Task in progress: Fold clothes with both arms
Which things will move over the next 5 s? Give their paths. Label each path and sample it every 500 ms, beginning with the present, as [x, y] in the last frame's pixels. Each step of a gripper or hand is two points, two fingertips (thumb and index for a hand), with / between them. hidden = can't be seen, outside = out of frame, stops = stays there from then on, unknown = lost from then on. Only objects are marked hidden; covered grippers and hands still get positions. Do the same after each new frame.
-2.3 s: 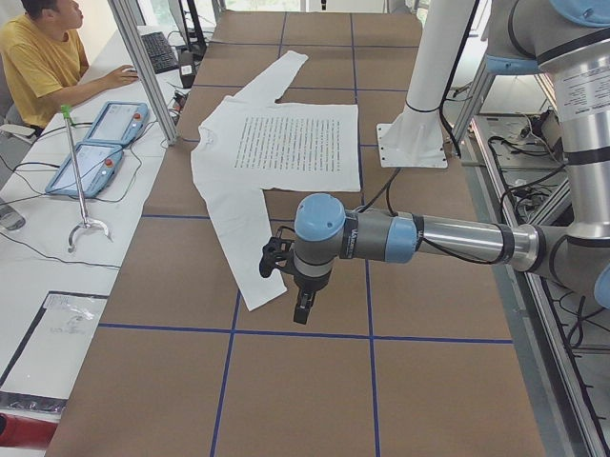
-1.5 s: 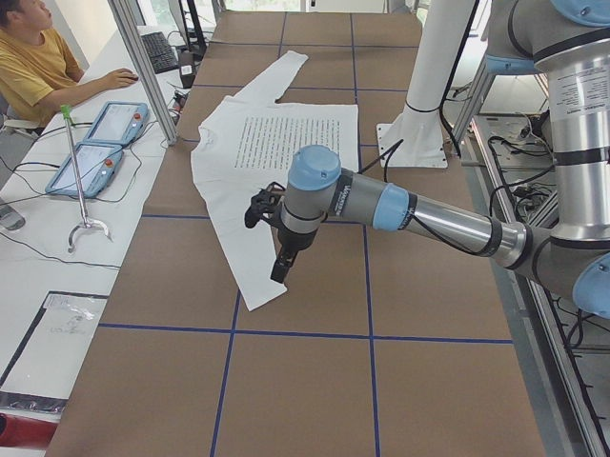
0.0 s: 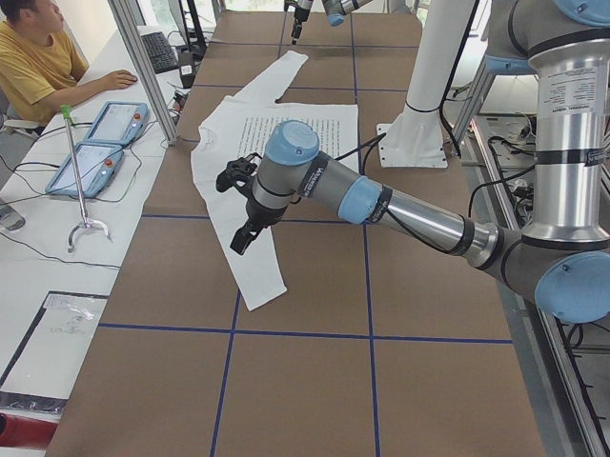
hand on the left: [127, 73]/[138, 77] [127, 73]/[138, 77] [127, 73]/[138, 77] [127, 73]/[138, 77] [127, 73]/[138, 77] [120, 69]/[130, 73] [109, 63]/[116, 66] [77, 41]/[81, 40] [45, 23]/[46, 18] [29, 29]/[30, 22] [14, 35]/[14, 26]
robot's left gripper: [239, 252]/[262, 228] [239, 251]/[262, 227] [239, 251]/[262, 227] [239, 251]/[262, 227] [239, 251]/[262, 228] [240, 252]/[263, 228] [240, 254]/[263, 230] [241, 256]/[264, 232] [245, 261]/[267, 236] stops
robot's right gripper: [293, 45]/[292, 38] [291, 53]/[290, 46] [292, 56]/[291, 49] [292, 57]/[291, 52] [290, 54]/[290, 54] [282, 40]/[282, 40] [271, 20]/[271, 20] [258, 25]/[258, 25] [245, 63]/[245, 63] [241, 113]/[241, 113] [239, 130]/[241, 128]

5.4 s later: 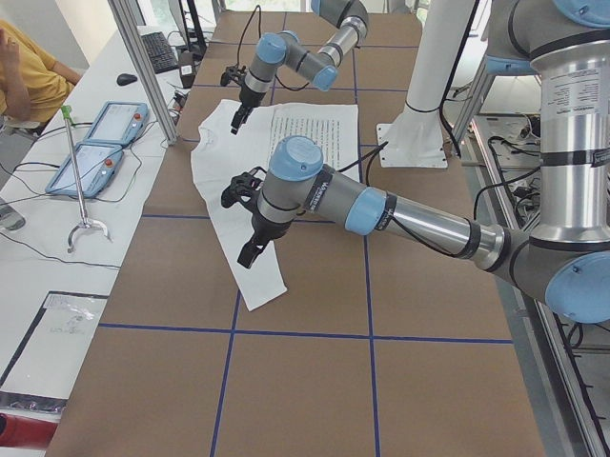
hand on the left: [3, 40]/[2, 30] [12, 48]/[14, 43] [21, 55]/[26, 56] [28, 61]/[36, 67] [15, 55]/[25, 60] [34, 52]/[43, 56] [102, 59]/[110, 63] [126, 71]/[137, 76] stops
hand on the right: outside outside outside [37, 61]/[43, 74] [24, 57]/[22, 65] [15, 53]/[9, 60] outside outside outside outside outside
robot's left gripper: [246, 265]/[268, 239] [236, 250]/[260, 227] [235, 247]/[261, 229] [248, 272]/[270, 252] [268, 286]/[288, 266] [276, 290]/[294, 272] [277, 293]/[290, 280] [279, 293]/[289, 283] [280, 291]/[287, 285] [283, 283]/[283, 283] [256, 240]/[256, 239]
robot's right gripper: [233, 133]/[240, 125] [222, 113]/[232, 101] [225, 86]/[231, 75] [247, 53]/[246, 43] [270, 31]/[267, 23] [282, 26]/[279, 18] stops

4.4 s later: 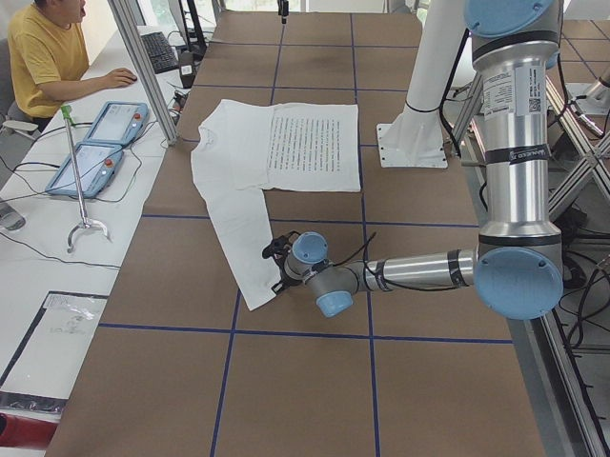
white long-sleeve printed shirt: [266, 168] [267, 163] [270, 158] [272, 152] [274, 150] [276, 148] stops
robot's left gripper: [283, 287]/[283, 287] [267, 256]/[268, 255] [230, 190]/[231, 190] [219, 116]/[219, 116] [241, 85]/[241, 84] [263, 91]/[263, 91] [275, 99]/[282, 90] [262, 110]/[276, 97] [241, 130]/[259, 119] [231, 145]/[252, 136] [231, 152]/[253, 143]
robot's right gripper: [283, 25]/[280, 18] [284, 25]/[280, 18] [285, 25]/[282, 17] [285, 23]/[282, 16] [285, 22]/[282, 14] [285, 21]/[282, 13] [284, 21]/[282, 13] [279, 24]/[275, 16] [271, 49]/[267, 41] [266, 82]/[263, 71] [260, 113]/[259, 99]

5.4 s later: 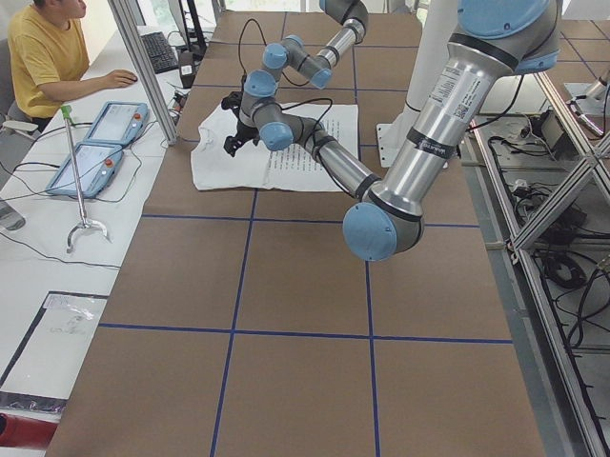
robot's right gripper: [259, 127]/[260, 114] [264, 137]/[265, 125] [264, 142]/[265, 131] [265, 141]/[264, 132] [264, 140]/[264, 133] [263, 134]/[263, 134] [260, 121]/[260, 121] [255, 105]/[255, 105] [253, 98]/[253, 98] [251, 104]/[250, 94] [261, 102]/[260, 89]

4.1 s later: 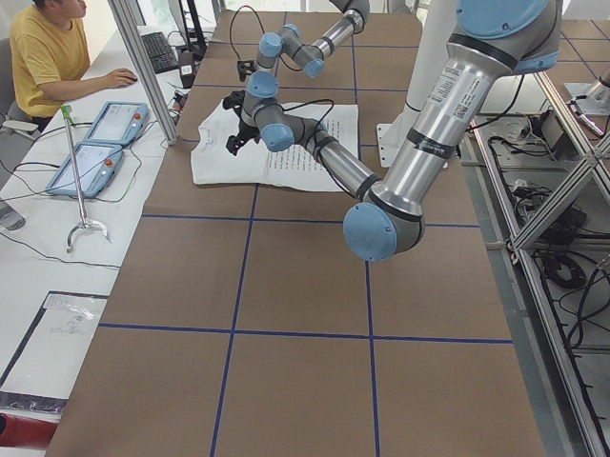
robot's left gripper: [234, 154]/[255, 143] [234, 154]/[255, 143] [246, 158]/[263, 143] [287, 169]/[301, 150] [329, 185]/[336, 164] [348, 193]/[351, 174] [350, 192]/[352, 181] [352, 192]/[354, 181] [355, 190]/[357, 182] [356, 181]/[356, 181] [357, 171]/[357, 170]
robot's right gripper: [253, 98]/[253, 97] [252, 105]/[250, 94] [265, 100]/[265, 87] [310, 90]/[309, 80] [336, 91]/[336, 82] [338, 91]/[338, 82] [338, 91]/[338, 82] [338, 91]/[338, 82] [338, 91]/[338, 82] [339, 91]/[339, 83] [345, 94]/[346, 86]

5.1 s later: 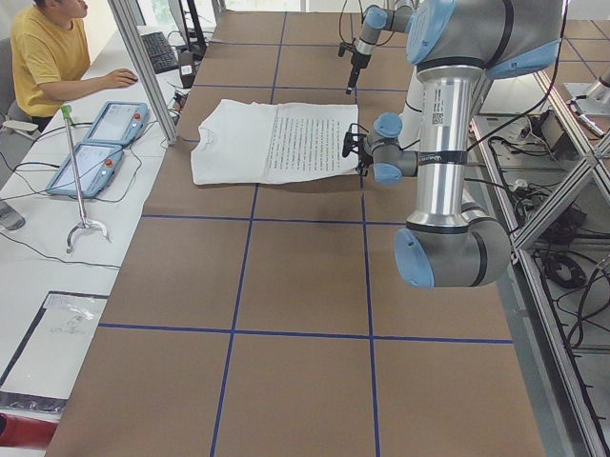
white long-sleeve printed shirt: [275, 142] [275, 142] [275, 142] [275, 142] [275, 142] [283, 138] [292, 134] [291, 133] [281, 136] [273, 139] [271, 140]
robot's left gripper: [357, 170]/[357, 170] [357, 169]/[357, 169] [357, 169]/[357, 168] [357, 168]/[357, 168] [357, 168]/[357, 167] [357, 167]/[357, 166] [368, 147]/[368, 146] [361, 121]/[361, 120] [324, 116]/[324, 116] [309, 124]/[309, 123] [289, 127]/[289, 126]
robot's right gripper: [346, 95]/[348, 87] [350, 103]/[352, 94] [350, 108]/[352, 100] [350, 110]/[352, 104] [351, 111]/[352, 106] [351, 104]/[351, 104] [363, 71]/[363, 71] [355, 55]/[355, 54] [324, 47]/[324, 47] [303, 55]/[303, 54] [300, 55]/[300, 54]

